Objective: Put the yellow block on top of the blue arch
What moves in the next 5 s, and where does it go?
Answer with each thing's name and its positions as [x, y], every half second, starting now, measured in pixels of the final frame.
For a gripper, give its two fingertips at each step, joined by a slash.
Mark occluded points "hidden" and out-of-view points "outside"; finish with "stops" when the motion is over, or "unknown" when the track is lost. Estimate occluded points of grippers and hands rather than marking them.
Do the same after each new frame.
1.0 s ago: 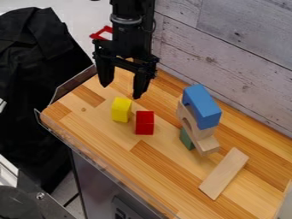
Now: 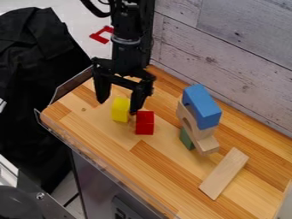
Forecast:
yellow block: [121, 110] [121, 110] [121, 110] [121, 110] [121, 110] [118, 104] [114, 94] [128, 62] [164, 55] [195, 65] [201, 77]
black robot gripper: [101, 102]/[133, 114] [104, 102]/[136, 113] [100, 103]/[132, 112] [100, 106]/[132, 114] [100, 109]/[131, 116] [100, 105]/[128, 111] [100, 96]/[123, 101] [112, 61]/[135, 70] [145, 52]/[166, 65] [176, 60]/[196, 75] [183, 72]/[202, 87]

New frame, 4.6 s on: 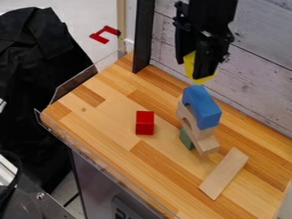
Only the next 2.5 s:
yellow block: [200, 68] [201, 79] [202, 91] stops
black robot gripper: [181, 63]/[201, 78] [183, 74]/[202, 89] [185, 85]/[203, 100] [176, 70]/[197, 86] [166, 54]/[191, 71] [156, 38]/[185, 56]

